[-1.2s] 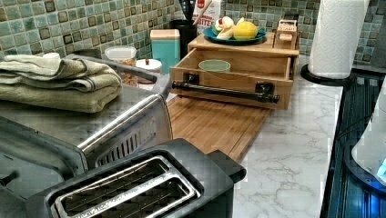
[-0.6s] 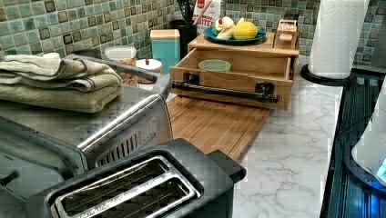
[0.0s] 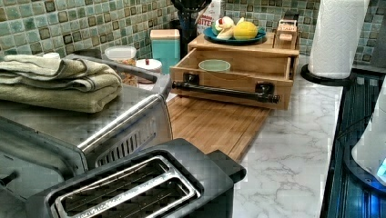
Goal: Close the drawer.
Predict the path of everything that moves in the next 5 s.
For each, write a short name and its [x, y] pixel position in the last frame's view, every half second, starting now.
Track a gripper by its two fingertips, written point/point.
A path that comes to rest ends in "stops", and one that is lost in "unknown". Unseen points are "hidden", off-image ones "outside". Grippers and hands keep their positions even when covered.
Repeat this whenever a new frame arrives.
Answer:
wooden drawer with black handle: [234, 78] [234, 78] [234, 78] [234, 78] [234, 78] [234, 78] [235, 77] [236, 74] [237, 72] [241, 65] [242, 63]
black robot gripper: [183, 35]/[194, 35] [173, 47]/[188, 47] [180, 71]/[191, 70] [210, 103]/[214, 103] [216, 111]/[221, 111] [212, 109]/[216, 109] [211, 107]/[215, 107] [216, 102]/[221, 102] [222, 98]/[226, 98] [226, 86]/[230, 86] [229, 81]/[232, 81]

